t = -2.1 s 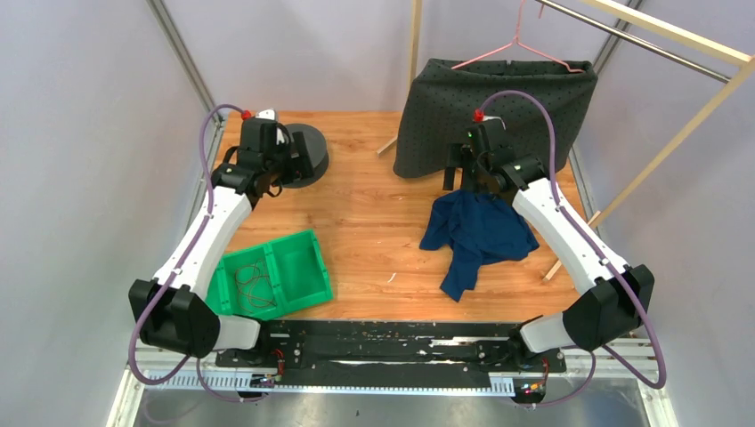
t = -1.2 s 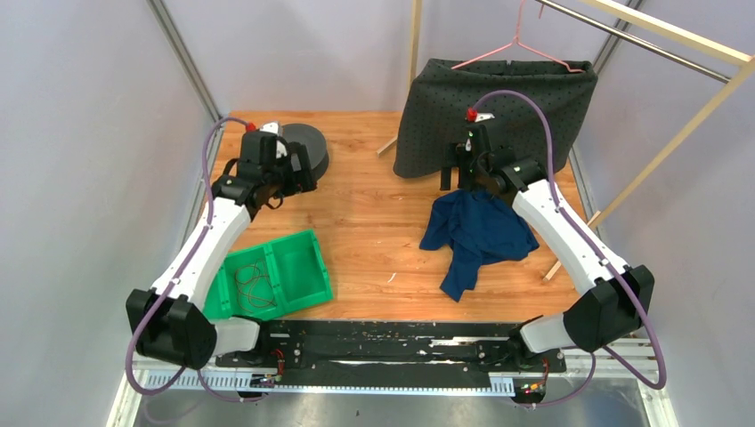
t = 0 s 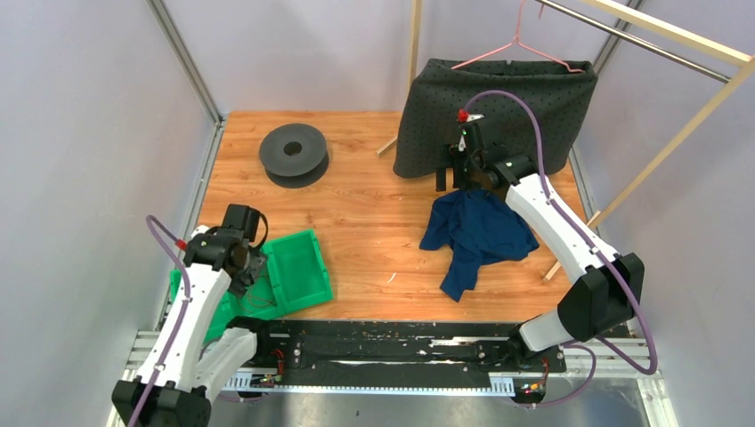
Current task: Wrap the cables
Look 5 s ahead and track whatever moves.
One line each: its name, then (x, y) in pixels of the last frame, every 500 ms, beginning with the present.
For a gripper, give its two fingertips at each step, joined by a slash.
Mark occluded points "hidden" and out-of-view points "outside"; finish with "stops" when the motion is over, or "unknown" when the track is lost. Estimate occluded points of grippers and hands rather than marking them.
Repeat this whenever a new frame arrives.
thin red wire: (254, 284) (255, 285) (258, 284) (253, 265) (252, 196) (267, 101) (253, 137) (242, 197) (227, 221) (233, 213) (232, 217)
robot's left gripper: (243, 288)/(256, 268) (245, 290)/(257, 272) (258, 292)/(262, 284) (237, 216)/(237, 216) (237, 98)/(237, 98) (225, 5)/(225, 5) (238, 116)/(238, 116) (208, 167)/(208, 167) stops
robot's right gripper: (438, 183)/(473, 181) (437, 182)/(471, 179) (437, 182)/(471, 179) (437, 182)/(471, 179) (429, 168)/(462, 165) (415, 132)/(447, 124) (354, 158)/(380, 149) (324, 150)/(343, 153) (304, 151)/(323, 159) (303, 152)/(322, 161) (308, 156)/(316, 162)

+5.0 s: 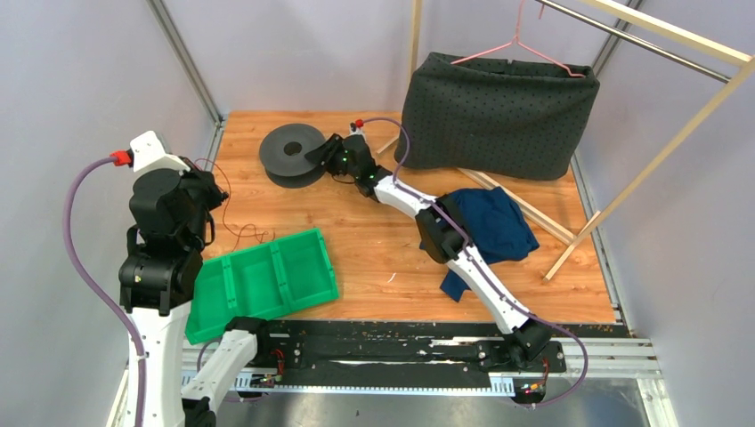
dark gray spool: (294, 155) (320, 148) (364, 159) (406, 201) (407, 202) (408, 201) stops
thin red wire: (232, 217) (238, 216) (258, 209) (296, 193) (315, 190) (323, 189) (339, 191) (350, 197) stops
robot's left gripper: (209, 171)/(209, 171) (213, 170)/(213, 170) (260, 137)/(260, 137) (318, 132)/(318, 132) (339, 134)/(339, 134) (345, 127)/(345, 127) (384, 135)/(384, 135) (399, 143)/(399, 143) (408, 148)/(408, 148) (402, 157)/(402, 157) (409, 149)/(409, 149)
robot's right gripper: (309, 155)/(315, 160) (323, 154)/(323, 154) (373, 167)/(373, 167) (407, 208)/(407, 208) (393, 210)/(413, 203) (405, 185)/(432, 177) (423, 178)/(454, 172) stops

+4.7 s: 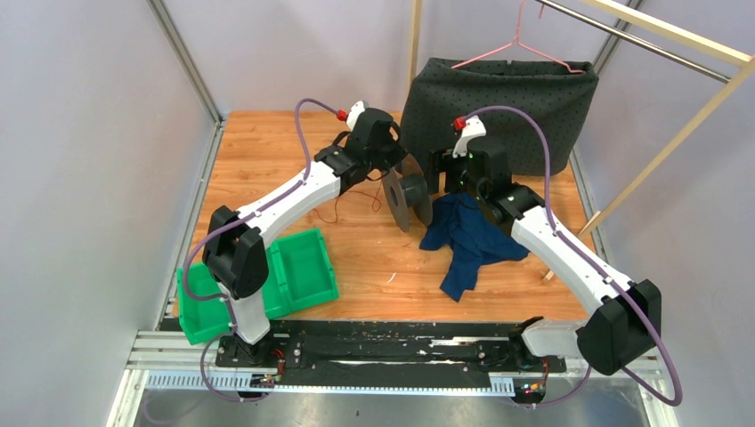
dark gray spool: (408, 195) (408, 196) (409, 196) (409, 196) (410, 196) (410, 196) (410, 197) (410, 194) (417, 156) (422, 138) (426, 137)
thin red wire: (354, 198) (354, 198) (354, 198) (354, 198) (354, 198) (354, 198) (353, 199) (354, 200) (375, 197) (394, 201) (402, 205)
robot's left gripper: (405, 150)/(405, 150) (412, 156)/(412, 156) (414, 161)/(414, 161) (414, 164)/(414, 164) (414, 165)/(414, 165) (416, 166)/(416, 166) (407, 160)/(425, 148) (372, 134)/(393, 117) (330, 156)/(355, 155) (325, 186)/(349, 192) (373, 203)/(392, 225)
robot's right gripper: (426, 174)/(456, 168) (421, 174)/(449, 167) (417, 180)/(441, 173) (418, 180)/(436, 175) (419, 182)/(428, 180) (422, 183)/(422, 183) (425, 183)/(425, 183) (425, 185)/(426, 185) (434, 142)/(434, 142) (447, 124)/(447, 124) (452, 123)/(452, 123)

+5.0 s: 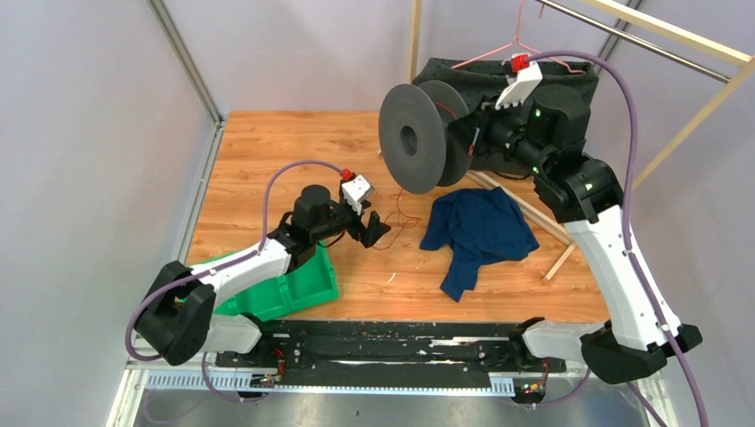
dark gray spool: (426, 137) (430, 131) (432, 131) (430, 145) (434, 166) (431, 168) (417, 137) (405, 98) (403, 93) (405, 93) (417, 99)
thin red wire: (402, 205) (400, 205) (401, 209) (400, 220) (407, 217) (410, 212) (404, 202) (394, 182) (394, 179) (397, 179) (401, 177)
robot's left gripper: (372, 204)/(391, 226) (394, 186)/(409, 210) (409, 196)/(409, 196) (418, 214)/(418, 214) (434, 190)/(434, 190) (404, 170)/(419, 194) (330, 165)/(358, 177) (356, 204)/(378, 222) (383, 189)/(404, 205) (402, 179)/(406, 182) (409, 176)/(409, 176)
robot's right gripper: (452, 123)/(452, 123) (459, 119)/(459, 119) (457, 121)/(458, 121) (454, 124)/(454, 124) (438, 146)/(438, 146) (447, 150)/(447, 150) (433, 90)/(433, 90) (428, 67)/(428, 67) (426, 68)/(426, 68) (427, 69)/(427, 69) (436, 75)/(437, 75)

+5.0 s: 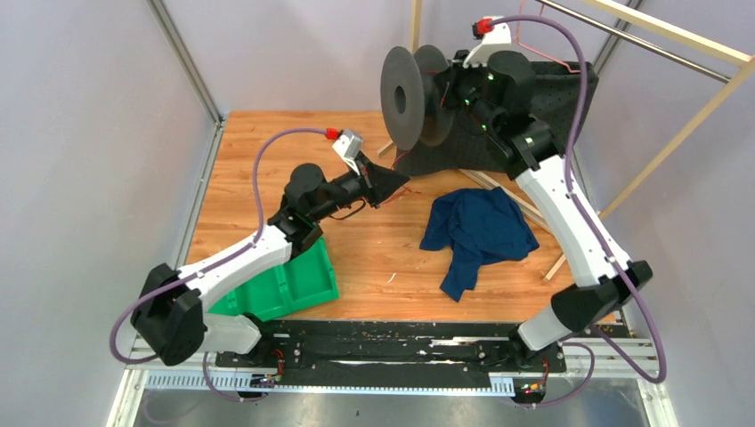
dark gray spool: (418, 97) (415, 147) (438, 179) (444, 180) (432, 153) (412, 124) (409, 108) (417, 103) stops
thin red wire: (401, 177) (398, 174) (391, 187) (405, 204) (406, 200) (396, 188) (395, 179) (405, 176) stops
robot's left gripper: (409, 176)/(409, 176) (413, 150)/(413, 150) (393, 165)/(393, 165) (376, 161)/(387, 176) (355, 160)/(372, 168) (348, 202)/(368, 214) (363, 202)/(385, 215) (392, 198)/(411, 209) (397, 196)/(412, 204) (395, 188)/(413, 198) (411, 184)/(412, 184)
robot's right gripper: (436, 76)/(436, 76) (419, 122)/(419, 122) (439, 156)/(440, 156) (452, 158)/(452, 158) (445, 126)/(445, 125) (424, 92)/(424, 92) (429, 79)/(430, 79) (440, 75)/(440, 75) stops

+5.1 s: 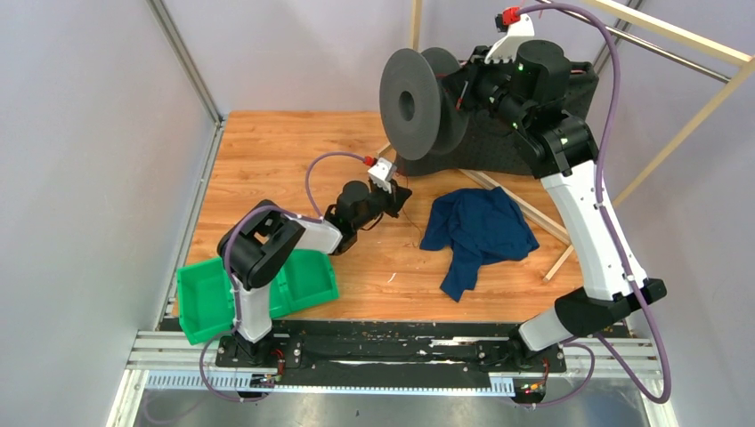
dark gray spool: (423, 103) (423, 109) (410, 142) (410, 191) (420, 207) (431, 182) (411, 149) (402, 128) (399, 123) stops
thin red wire: (410, 180) (401, 192) (388, 188) (386, 178) (378, 166) (371, 184) (382, 177) (377, 153) (370, 149) stops
robot's left gripper: (412, 190)/(412, 190) (409, 218)/(409, 218) (394, 185)/(394, 185) (396, 156)/(396, 156) (374, 139)/(374, 139) (369, 172)/(369, 172) (369, 174)/(381, 186) (354, 176)/(372, 192) (344, 186)/(361, 207) (337, 190)/(354, 211) (347, 175)/(359, 187)
robot's right gripper: (446, 78)/(446, 78) (451, 82)/(451, 82) (420, 118)/(420, 118) (416, 164)/(416, 164) (424, 178)/(424, 178) (441, 152)/(442, 152) (427, 120)/(427, 120) (422, 96)/(422, 96) stops

